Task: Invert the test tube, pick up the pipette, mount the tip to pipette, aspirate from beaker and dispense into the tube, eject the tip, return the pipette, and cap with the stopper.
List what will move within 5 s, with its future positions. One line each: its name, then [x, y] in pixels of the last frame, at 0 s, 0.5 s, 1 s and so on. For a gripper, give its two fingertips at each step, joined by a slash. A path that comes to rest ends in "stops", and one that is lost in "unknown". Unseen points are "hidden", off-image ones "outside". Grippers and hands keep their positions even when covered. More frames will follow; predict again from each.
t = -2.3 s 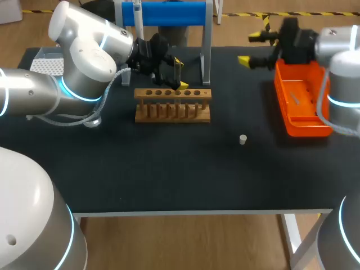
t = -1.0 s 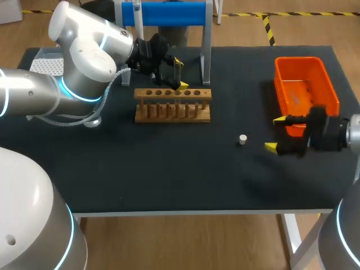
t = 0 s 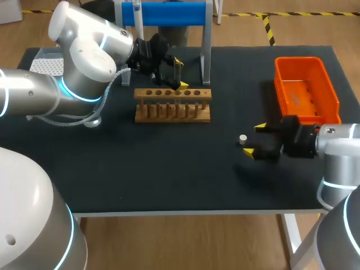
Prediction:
small white stopper: [243, 140] [243, 140] [243, 140] [243, 140] [243, 140] [242, 137] [241, 119] [240, 101] [228, 87] [215, 73] [203, 60]
robot's right gripper: [244, 150]/[253, 130] [236, 148]/[247, 129] [235, 143]/[243, 131] [236, 141]/[241, 132] [236, 141]/[241, 133] [236, 137]/[238, 134] [234, 124]/[236, 120] [234, 103]/[235, 98] [224, 83]/[224, 78] [210, 68]/[211, 64] [197, 62]/[197, 57]

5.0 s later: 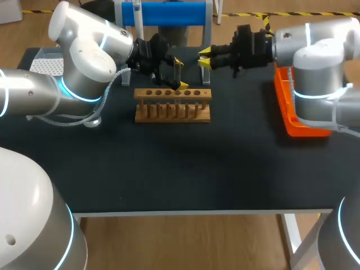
small white stopper: [203, 60] [194, 58] [185, 56] [180, 56] [179, 57] [178, 56] [178, 56] [178, 56] stops
robot's right gripper: [197, 62]/[197, 57] [184, 59]/[184, 54] [177, 57]/[176, 52] [174, 58]/[174, 53] [173, 60]/[172, 55] [172, 58]/[172, 53] [172, 59]/[172, 54] [172, 60]/[172, 56] [172, 59]/[172, 54] [172, 60]/[172, 55] [172, 62]/[172, 58]

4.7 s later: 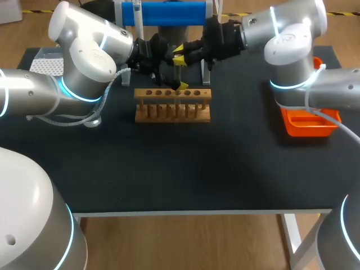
robot's right gripper: [172, 61]/[172, 56] [172, 62]/[172, 57] [173, 60]/[172, 56] [173, 62]/[172, 58] [172, 61]/[172, 56] [173, 60]/[173, 56] [172, 59]/[172, 55] [172, 64]/[172, 59] [174, 71]/[174, 61] [181, 70]/[180, 50] [186, 59]/[184, 48]

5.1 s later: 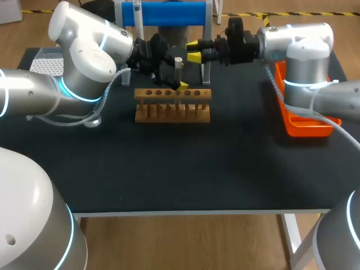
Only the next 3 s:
robot's right gripper: [185, 56]/[184, 49] [181, 53]/[181, 53] [178, 57]/[178, 57] [175, 58]/[175, 58] [174, 60]/[174, 60] [173, 61]/[173, 61] [178, 52]/[178, 51]

